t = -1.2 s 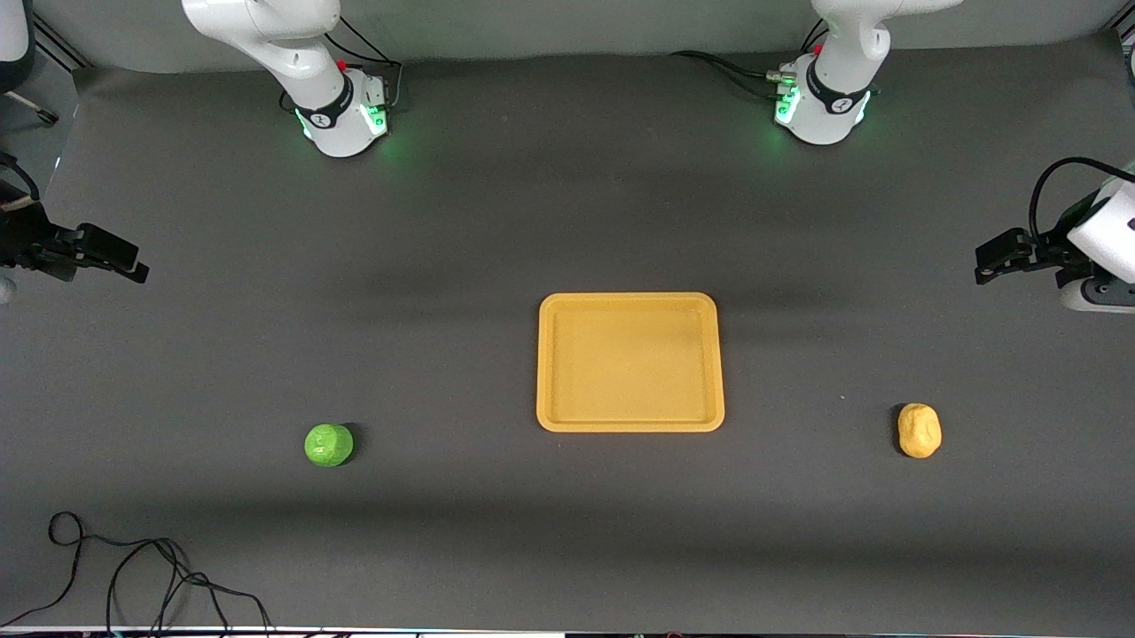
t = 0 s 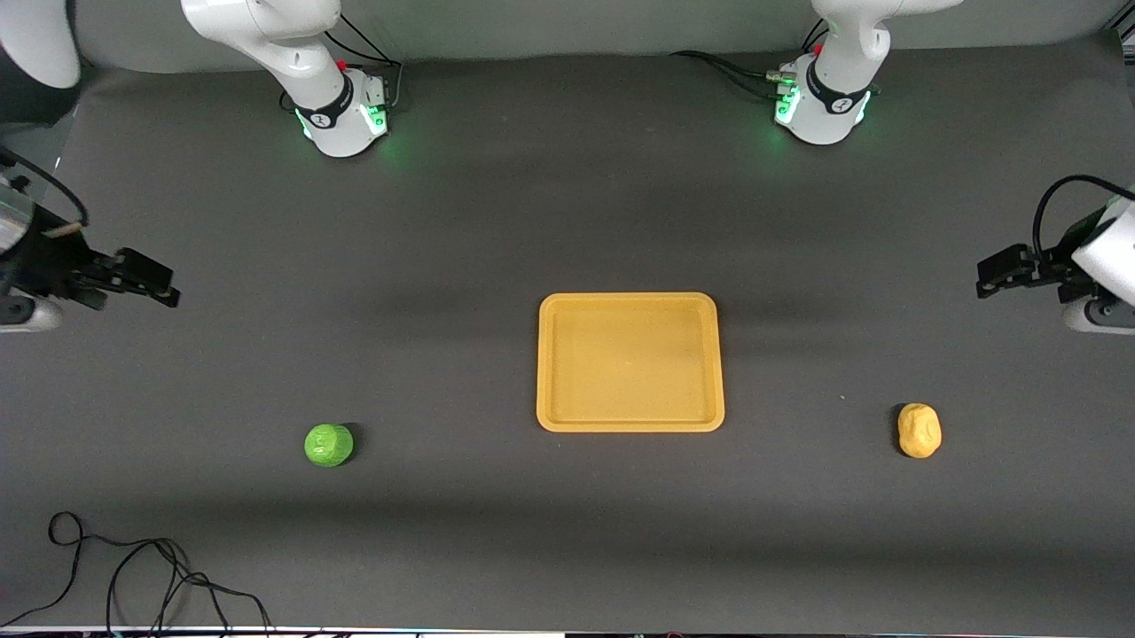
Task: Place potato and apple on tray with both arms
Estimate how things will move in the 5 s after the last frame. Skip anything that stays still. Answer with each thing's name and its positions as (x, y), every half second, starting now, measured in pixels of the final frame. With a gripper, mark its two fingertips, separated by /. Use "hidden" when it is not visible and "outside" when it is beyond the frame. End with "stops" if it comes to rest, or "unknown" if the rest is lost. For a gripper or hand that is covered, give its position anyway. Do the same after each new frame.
green apple: (328, 445) (328, 445) (328, 445) (328, 445) (328, 445) (328, 445) (327, 446) (320, 451) (264, 409) (231, 342) (340, 316)
yellow potato: (919, 429) (919, 429) (919, 429) (916, 429) (893, 418) (807, 382) (718, 352) (693, 354) stops
robot's left gripper: (983, 290)/(1058, 295) (965, 347)/(1035, 352) (908, 411)/(963, 418) (896, 425)/(942, 434) (885, 422)/(914, 426) (797, 380)/(829, 380) (697, 354)/(726, 353) (679, 356)/(707, 355) (673, 357)/(713, 355) (733, 362)/(787, 360) (877, 329)/(942, 332)
robot's right gripper: (106, 302)/(172, 300) (158, 387)/(227, 380) (170, 412)/(238, 405) (221, 438)/(281, 433) (261, 456)/(314, 451) (294, 453)/(342, 450) (305, 450)/(348, 447) (307, 459)/(338, 457) (246, 427)/(284, 424) (194, 334)/(235, 329) (302, 323)/(343, 320)

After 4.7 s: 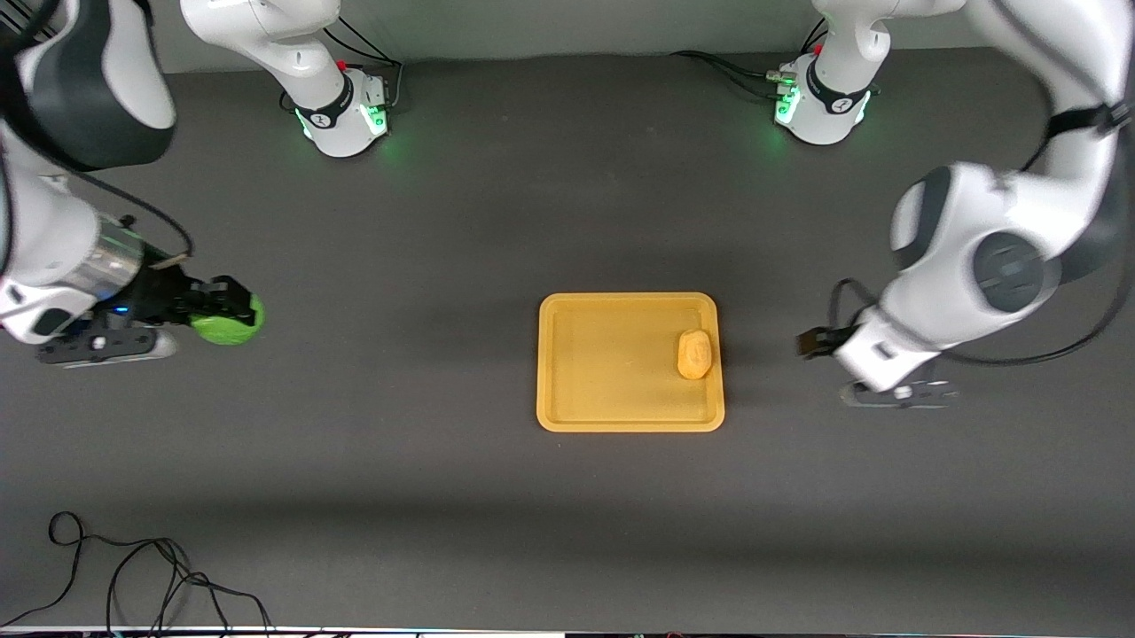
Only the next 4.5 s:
green apple: (229, 315) (438, 317) (605, 291) hidden hidden (619, 358) stops
robot's left gripper: (809, 354)/(868, 354) (920, 297)/(990, 299) (955, 286)/(1030, 289) (978, 284)/(1055, 290) (968, 277)/(1043, 283) (972, 271)/(1048, 277) stops
robot's right gripper: (212, 324)/(253, 320) (418, 320)/(459, 321) (585, 304)/(623, 307) (603, 346)/(635, 348) (602, 359)/(640, 361) (588, 332)/(644, 337) (439, 276)/(509, 284) (164, 298)/(234, 304) (86, 291)/(152, 294) (81, 289)/(148, 290)

